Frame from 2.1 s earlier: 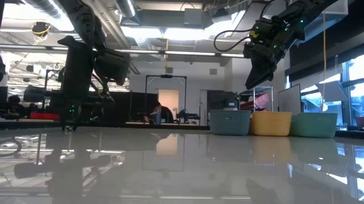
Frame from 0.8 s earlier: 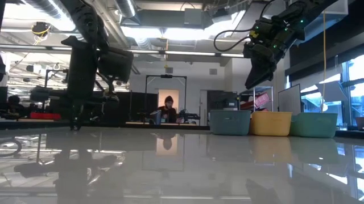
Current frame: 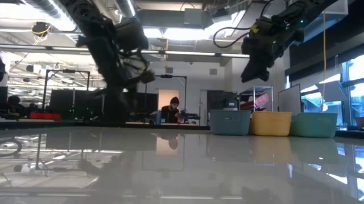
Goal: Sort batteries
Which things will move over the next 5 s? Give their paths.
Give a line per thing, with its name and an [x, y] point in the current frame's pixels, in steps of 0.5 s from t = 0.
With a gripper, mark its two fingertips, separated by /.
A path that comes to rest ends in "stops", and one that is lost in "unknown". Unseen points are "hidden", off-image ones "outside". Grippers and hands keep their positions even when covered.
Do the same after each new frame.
small dark battery: [132, 115] [186, 63] [198, 36] [201, 30] [202, 29] [202, 29] [202, 27] [201, 27] [201, 28] [200, 31] [204, 41]
robot's left gripper: [131, 116]/[133, 115] [192, 53]/[193, 51] [197, 40]/[197, 37] [198, 35]/[198, 33] [198, 34]/[199, 32] [199, 29]/[199, 27] [199, 30]/[199, 27] [199, 30]/[199, 28] [198, 32]/[199, 29] [197, 41]/[198, 35] [190, 62]/[196, 48]
robot's right gripper: [242, 79]/[243, 83] [230, 27]/[225, 34] [211, 17]/[206, 21] [205, 15]/[196, 25] [204, 18]/[192, 30] [202, 21]/[194, 29] [203, 19]/[195, 27] [203, 19]/[196, 26] [200, 23]/[198, 24] [199, 26]/[198, 27] [203, 35]/[202, 37]

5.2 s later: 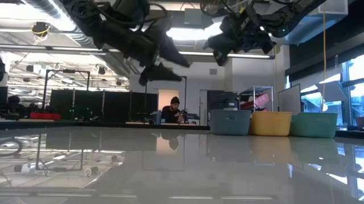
small dark battery: [205, 45] [254, 78] [271, 102] hidden hidden hidden hidden hidden hidden hidden hidden
robot's left gripper: [182, 78]/[189, 65] [167, 97]/[176, 88] [165, 99]/[174, 90] [157, 106]/[166, 99] [163, 100]/[173, 92] [166, 86]/[174, 77] [151, 41]/[155, 29] [118, 26]/[117, 9] [103, 33]/[98, 16] [97, 41]/[91, 23] [93, 28]/[80, 7]
robot's right gripper: [207, 40]/[206, 41] [253, 81]/[253, 81] [264, 89]/[264, 90] [261, 114]/[262, 114] [260, 114]/[261, 115] [258, 102]/[259, 103] [249, 52]/[249, 53] [248, 27]/[248, 28] [248, 36]/[248, 37] [259, 39]/[259, 39] [263, 41]/[263, 41]

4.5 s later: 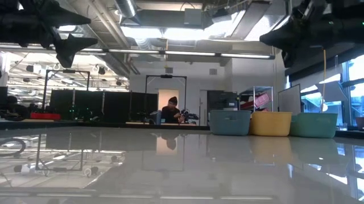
robot's left gripper: [97, 41]/[91, 24] [94, 31]/[83, 11] [88, 35]/[71, 15] [92, 44]/[79, 26] [93, 49]/[80, 32] [92, 56]/[79, 41] stops
robot's right gripper: [259, 38]/[258, 39] [263, 41]/[263, 42] [265, 41]/[265, 42] [268, 56]/[268, 56] [272, 69]/[271, 69] [280, 70]/[280, 71] stops

